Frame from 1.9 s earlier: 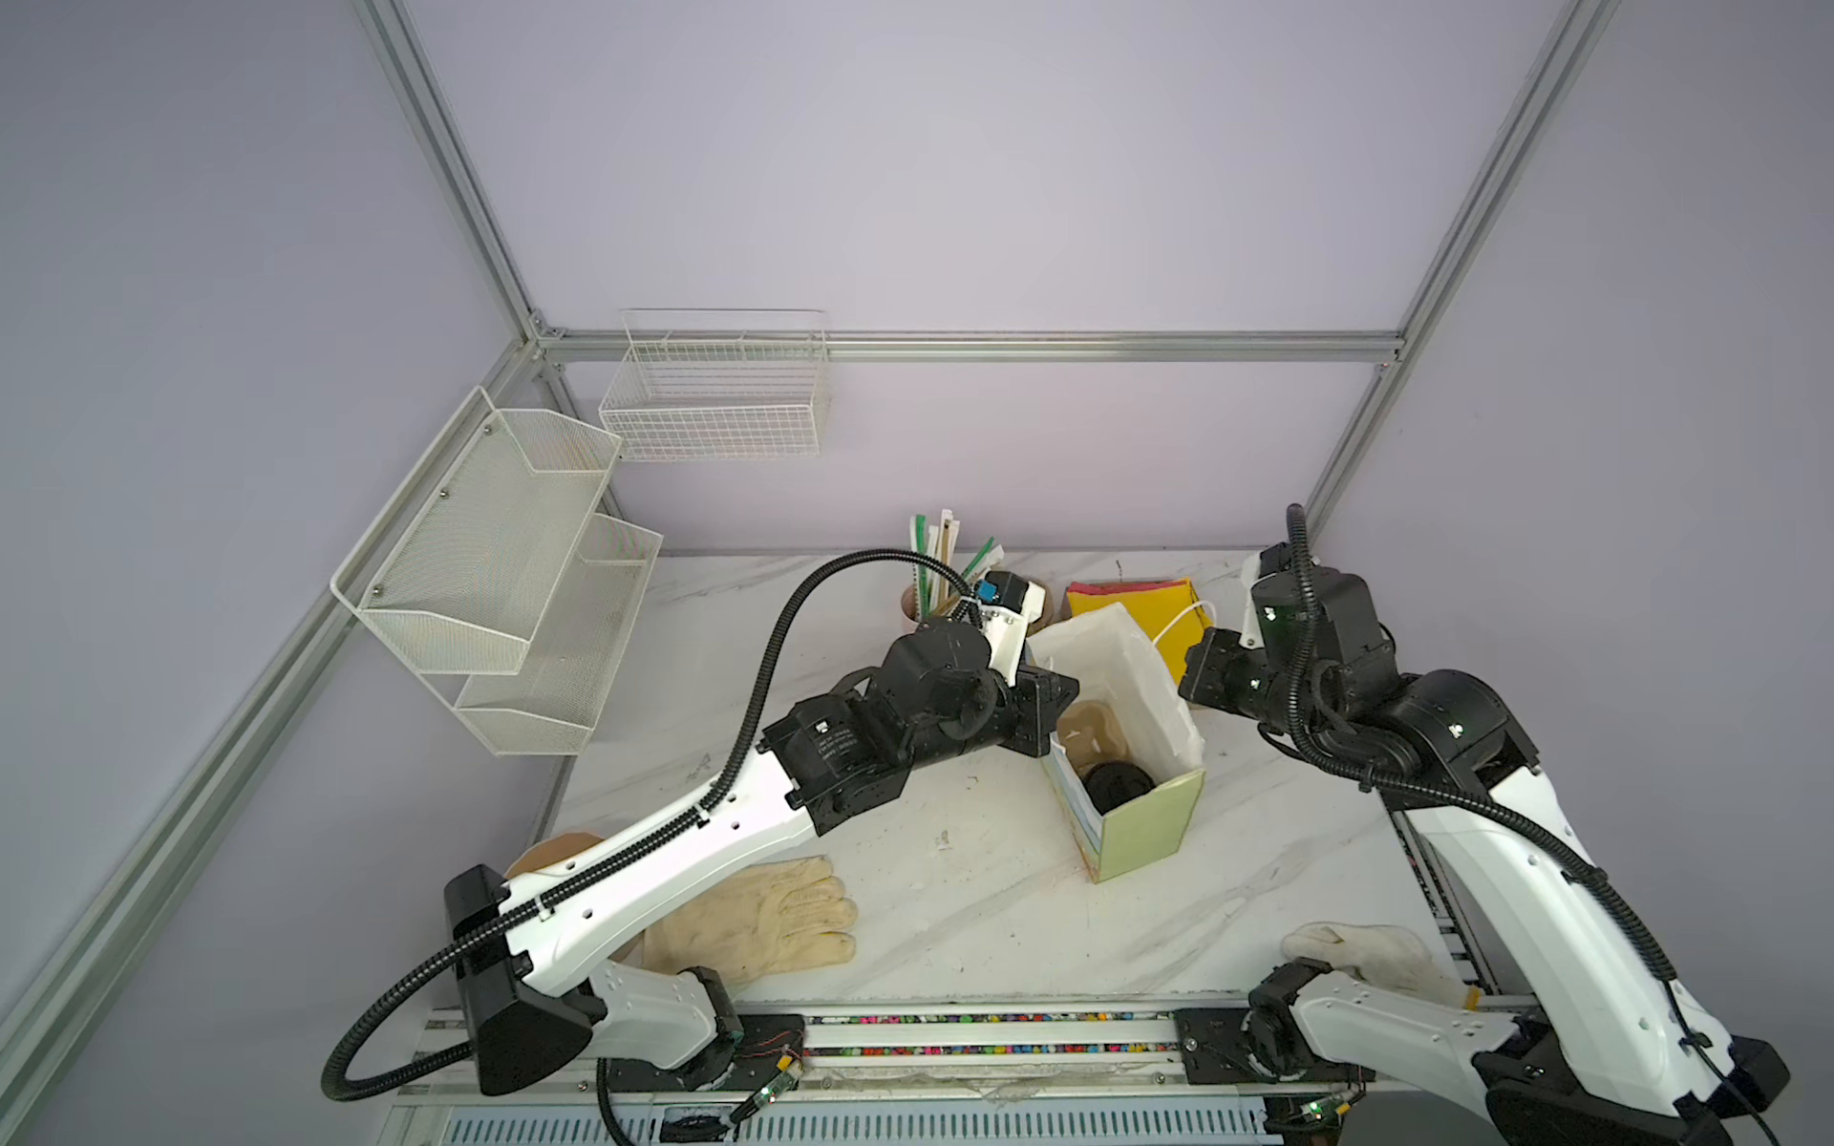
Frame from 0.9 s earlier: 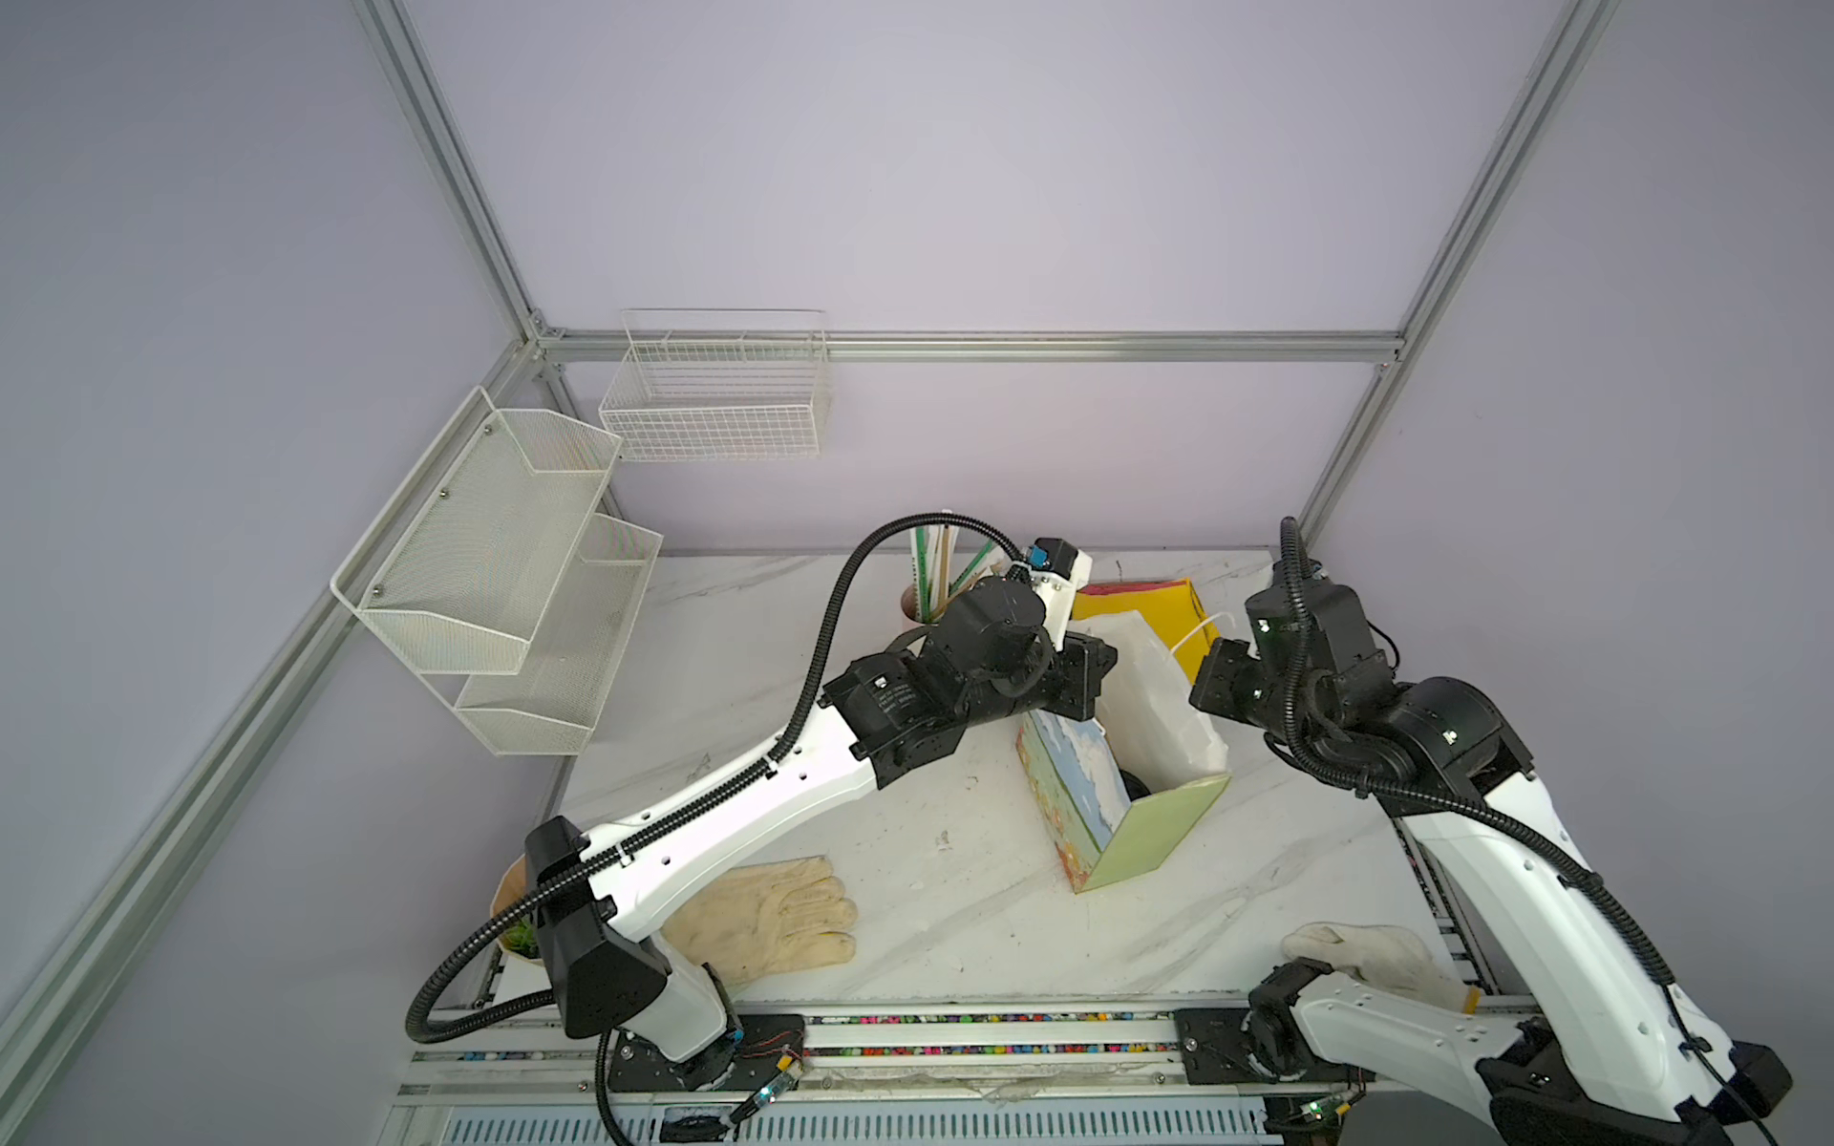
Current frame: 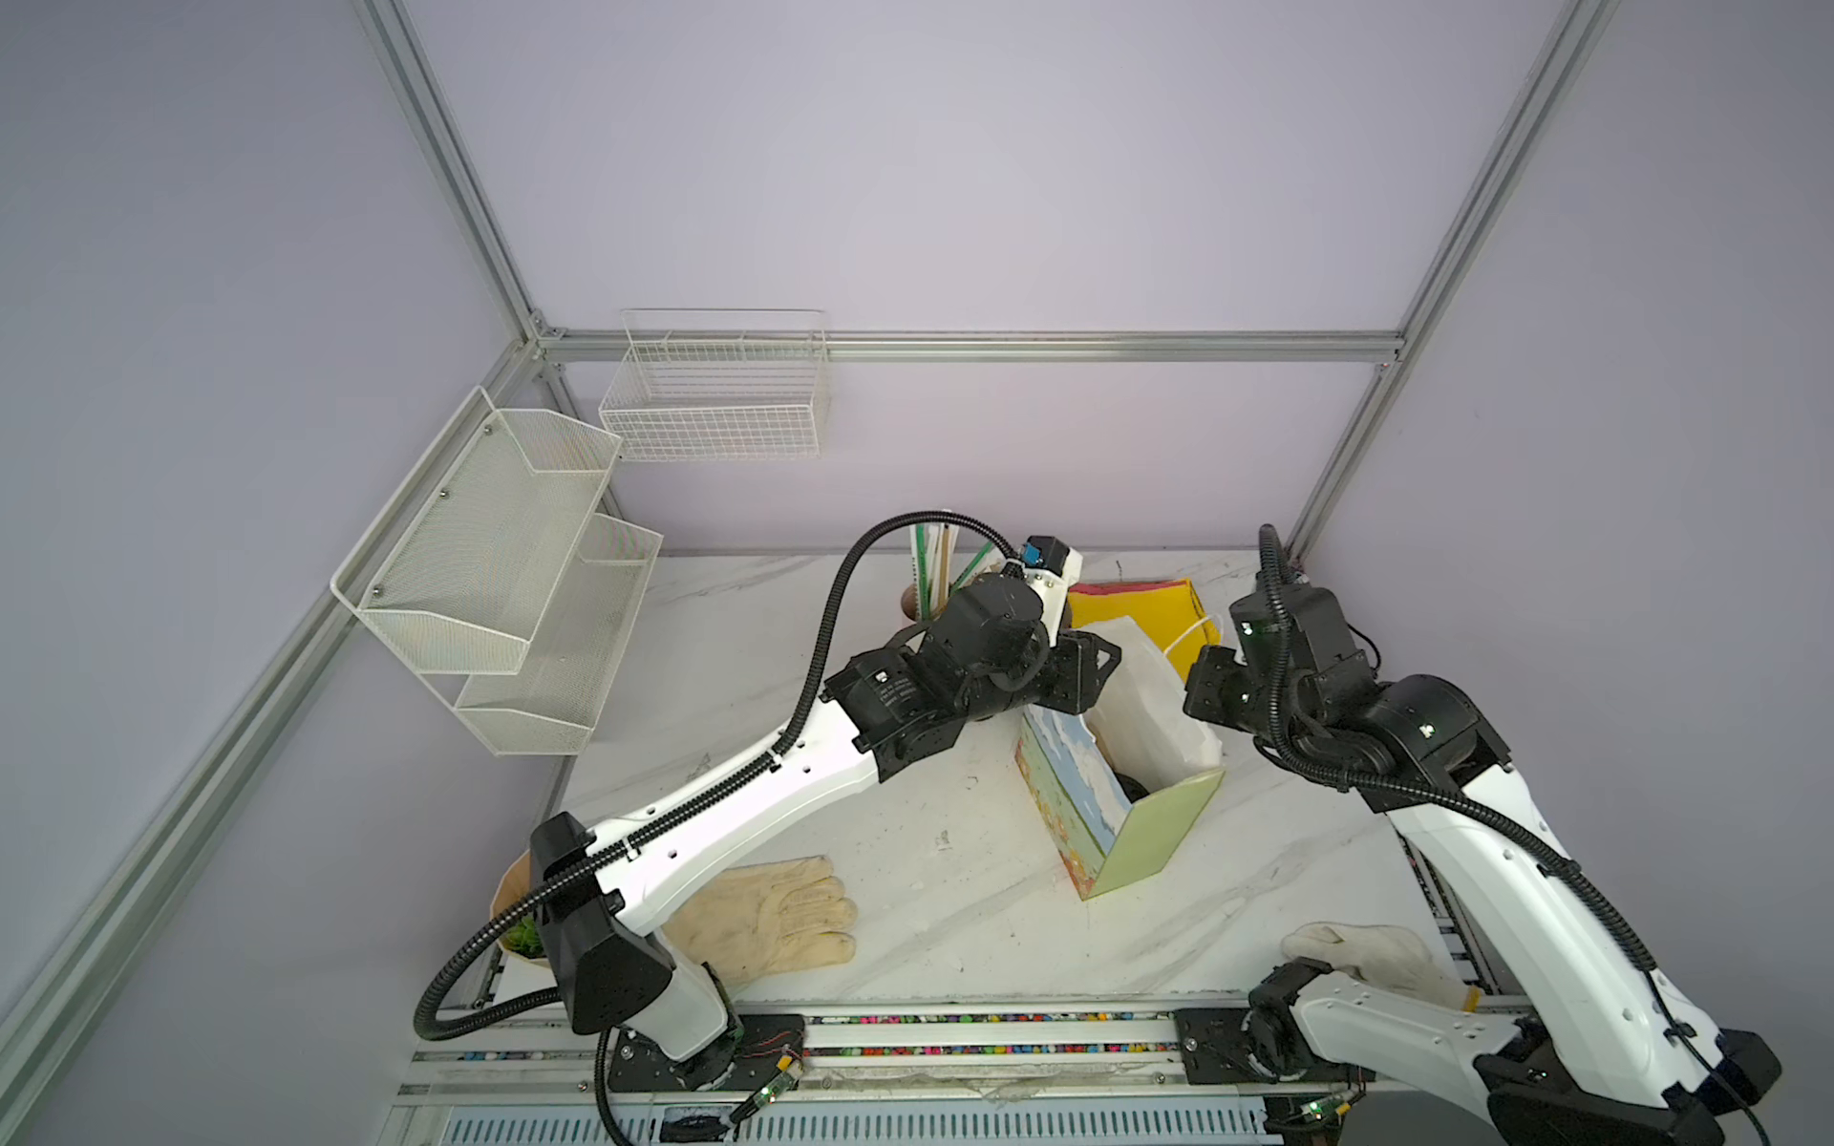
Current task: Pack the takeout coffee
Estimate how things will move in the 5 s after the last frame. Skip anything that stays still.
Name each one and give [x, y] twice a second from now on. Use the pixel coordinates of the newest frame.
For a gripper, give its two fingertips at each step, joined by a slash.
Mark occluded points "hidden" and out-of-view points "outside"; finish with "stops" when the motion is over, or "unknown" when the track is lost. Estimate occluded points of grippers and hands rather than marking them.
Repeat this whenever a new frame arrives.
robot's left gripper: [1085, 646]/[1119, 653] [1046, 625]/[1099, 636] [989, 592]/[1069, 607] [933, 563]/[991, 568] [957, 596]/[998, 598] [966, 562]/[997, 563] [971, 564]/[992, 564] [974, 560]/[989, 560] [973, 560]/[998, 560] [977, 563]/[1001, 562] [985, 573]/[998, 573]
robot's right gripper: [1190, 672]/[1210, 678] [1172, 609]/[1238, 628] [1166, 602]/[1234, 619] [1163, 579]/[1236, 597] [1155, 575]/[1230, 591] [1144, 576]/[1217, 590] [1143, 584]/[1215, 597] stops

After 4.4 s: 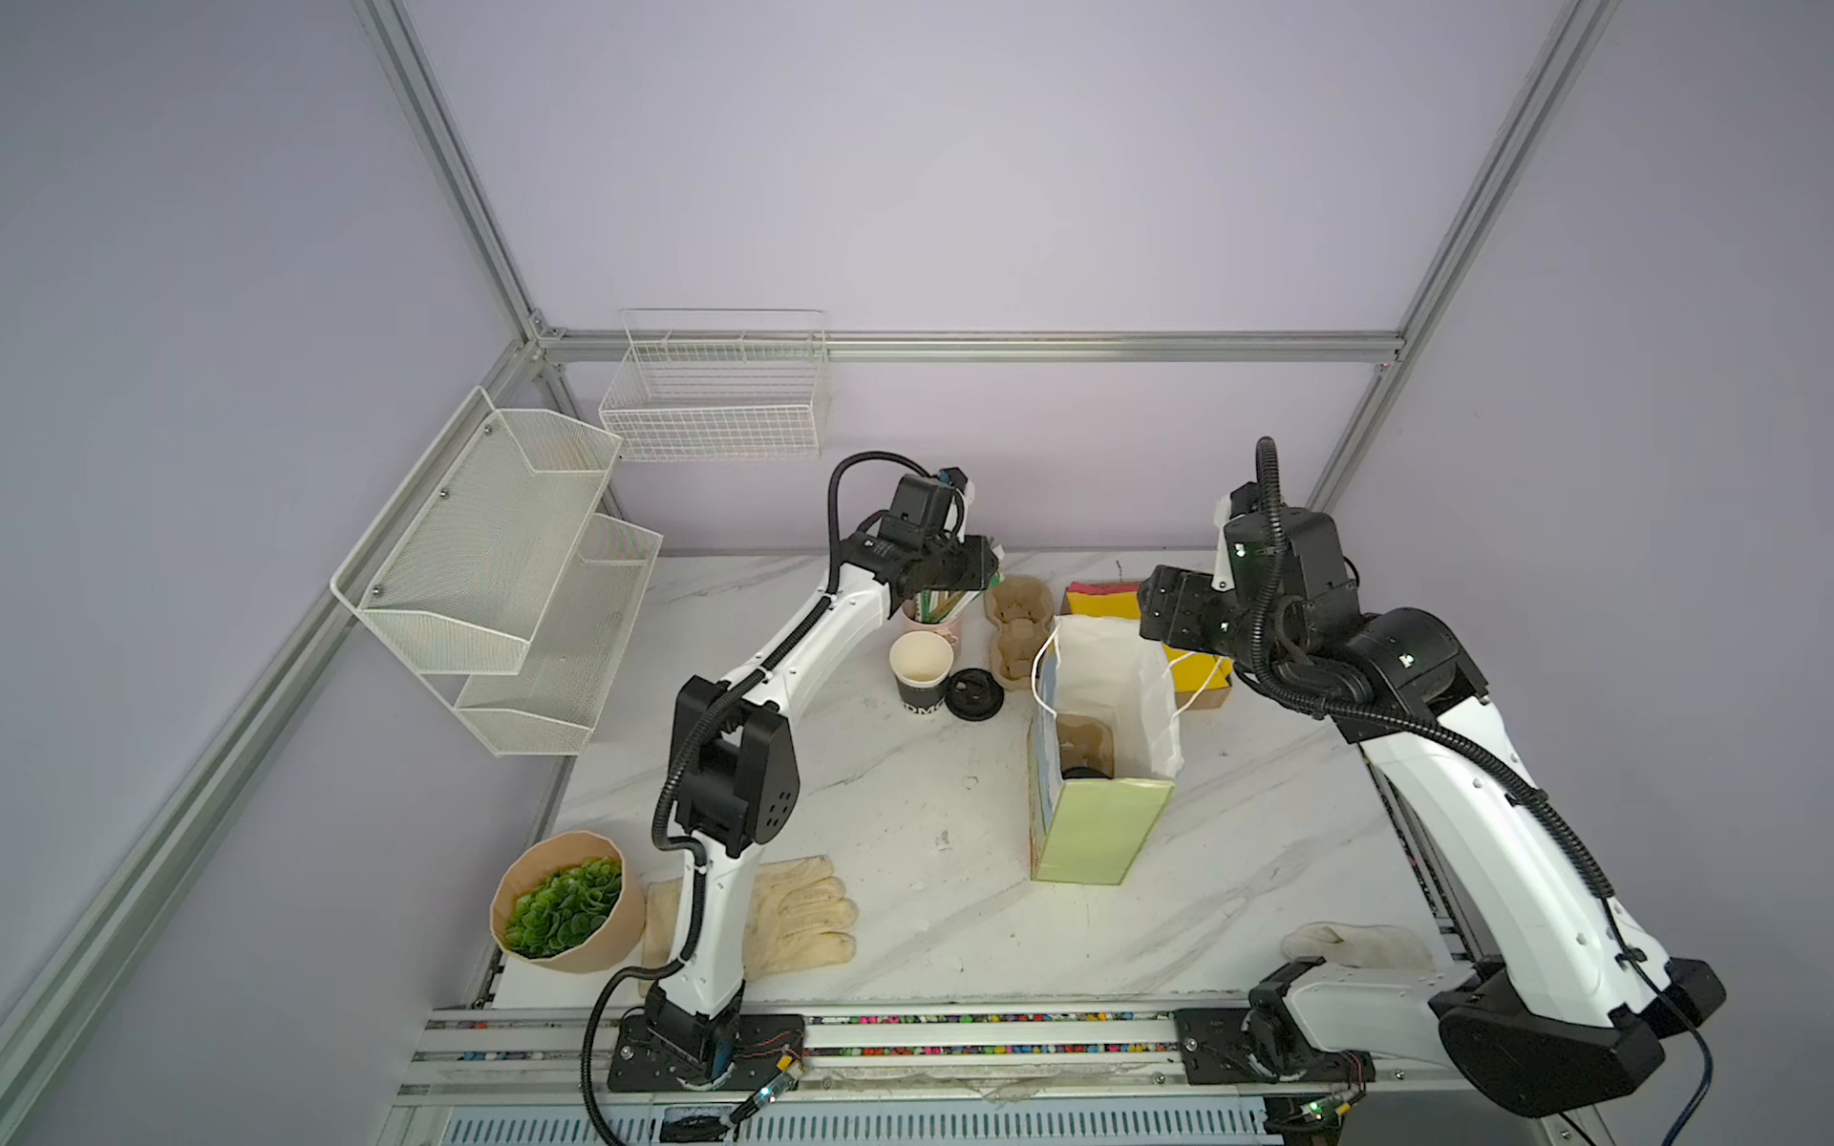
white wrapped straw: [969, 587] [969, 587] [969, 585] [965, 581] [960, 576] [957, 527] [1106, 573] hidden hidden [1104, 759] [1090, 762]
robot's left gripper: [977, 562]/[998, 562] [984, 569]/[1000, 569] [988, 577]/[992, 577] [985, 568]/[986, 568] [966, 528]/[968, 528] [960, 463]/[962, 463] [1101, 532]/[1103, 532] [1148, 614]/[1150, 615] [1136, 657]/[1138, 658] [1107, 646]/[1142, 667] [974, 519]/[1064, 560]
robot's right gripper: [1141, 591]/[1212, 603] [1136, 596]/[1206, 607] [1135, 596]/[1205, 608] [1132, 598]/[1202, 610] [1130, 599]/[1201, 611] [1148, 585]/[1229, 609] [1234, 562]/[1311, 607] [1235, 574]/[1310, 621] [1202, 602]/[1271, 644] [1188, 614]/[1248, 660] [1164, 615]/[1213, 662]

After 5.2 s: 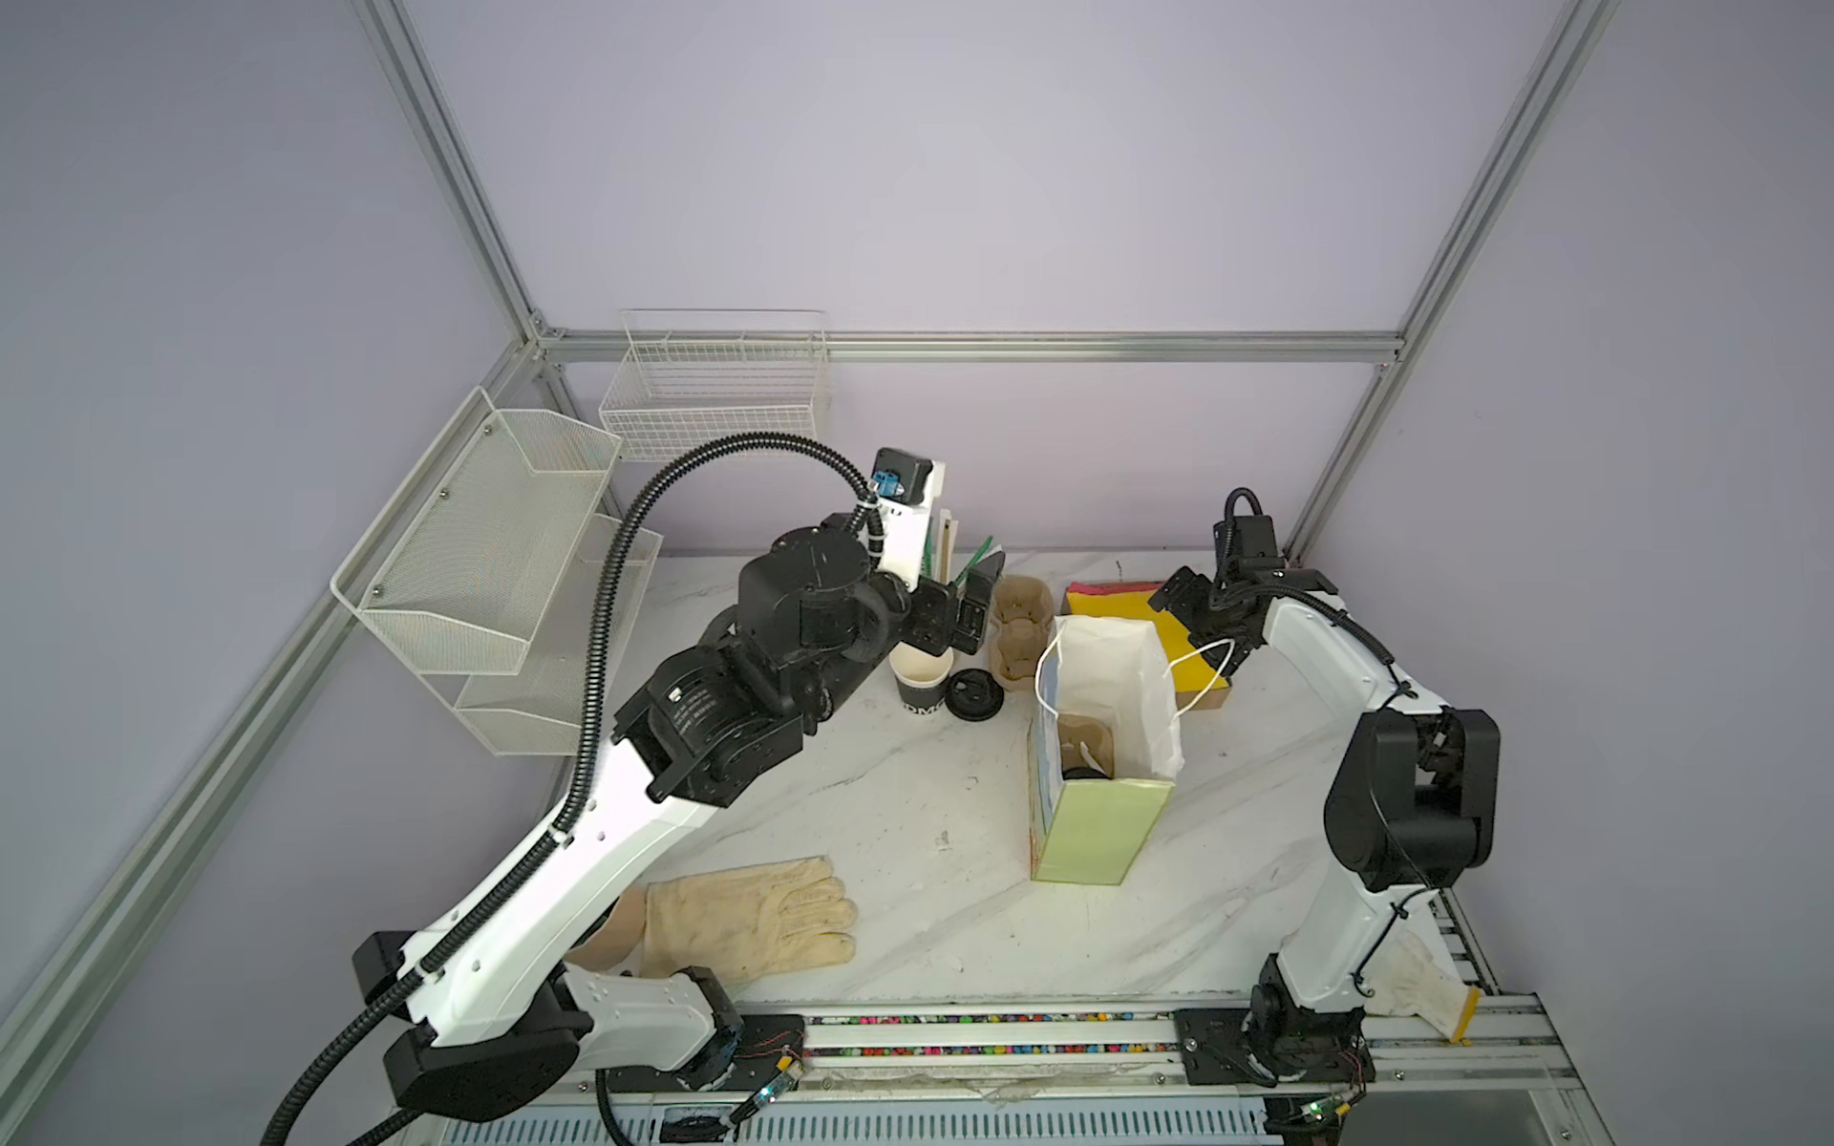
yellow napkin: [1146, 639] [1146, 639] [1146, 639] [1146, 639] [1146, 639] [1144, 632] [1148, 617] [1178, 567] [1228, 537] [1169, 611] [1120, 665]
robot's left gripper: [904, 518]/[1001, 557] [799, 614]/[891, 649] [775, 667]/[862, 695] [778, 669]/[864, 697] stops
robot's right gripper: [1157, 605]/[1202, 652] [1146, 632]/[1187, 667] [1148, 644]/[1166, 658] [1148, 643]/[1160, 653] [1143, 640]/[1157, 652] [1147, 636]/[1152, 641] [1151, 624]/[1153, 625] [1191, 568]/[1193, 570] [1285, 520]/[1286, 522] [1208, 617]/[1210, 618] [1104, 673]/[1107, 674]

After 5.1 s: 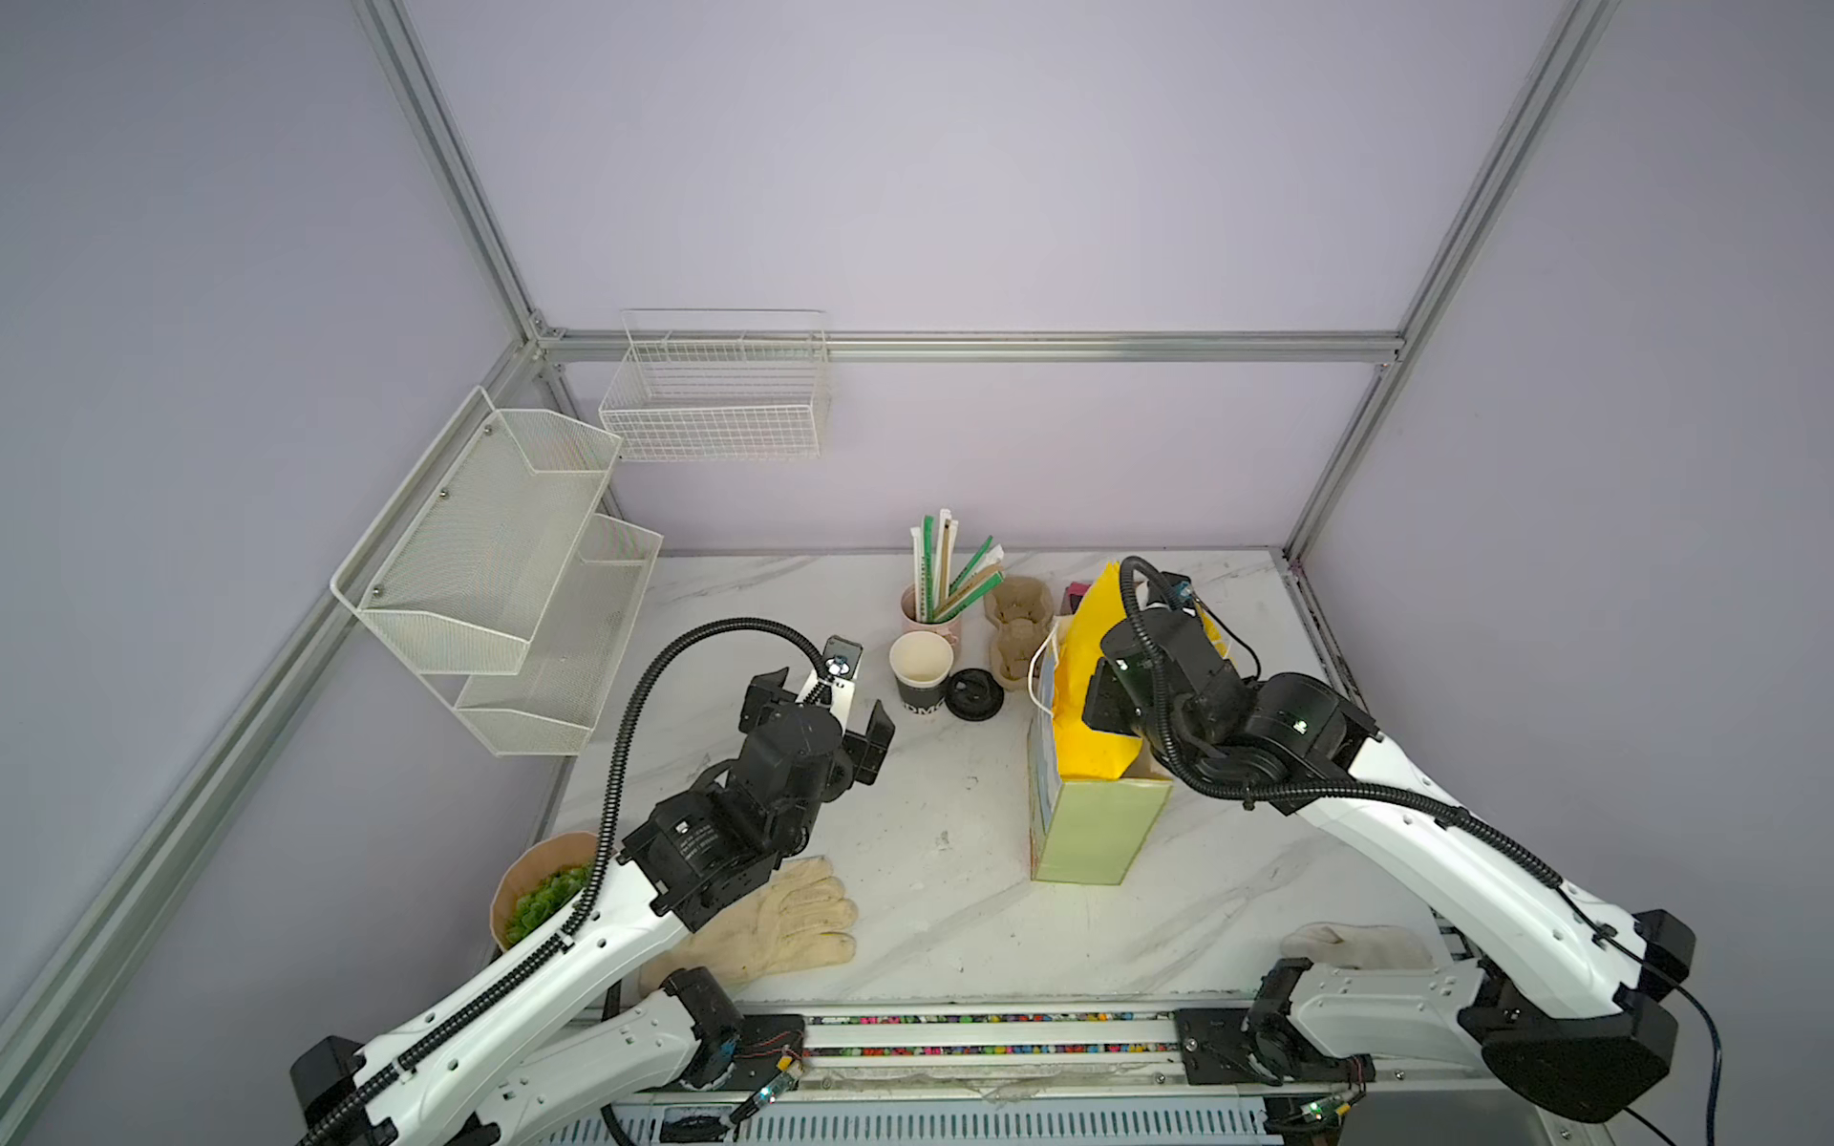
yellow napkin: [1112, 673] [1106, 696] [1109, 705] [1111, 707] [1110, 727] stops
robot's left gripper: [792, 672]/[875, 703] [793, 673]/[876, 704] [793, 673]/[877, 705] [795, 673]/[878, 705] [800, 675]/[882, 708] [801, 676]/[882, 709] [771, 674]/[859, 700] [736, 668]/[826, 678] [678, 680]/[763, 668] [646, 709]/[723, 682] [641, 735]/[711, 704]
robot's right gripper: [1104, 677]/[1107, 677] [1089, 694]/[1092, 695] [1070, 640]/[1122, 651] [1087, 632]/[1128, 640] [1086, 669]/[1109, 673] [1075, 609]/[1120, 620] [1151, 523]/[1233, 553] [1258, 543]/[1332, 588] [1245, 590]/[1306, 637] [1208, 647]/[1273, 678] [1182, 666]/[1249, 684]

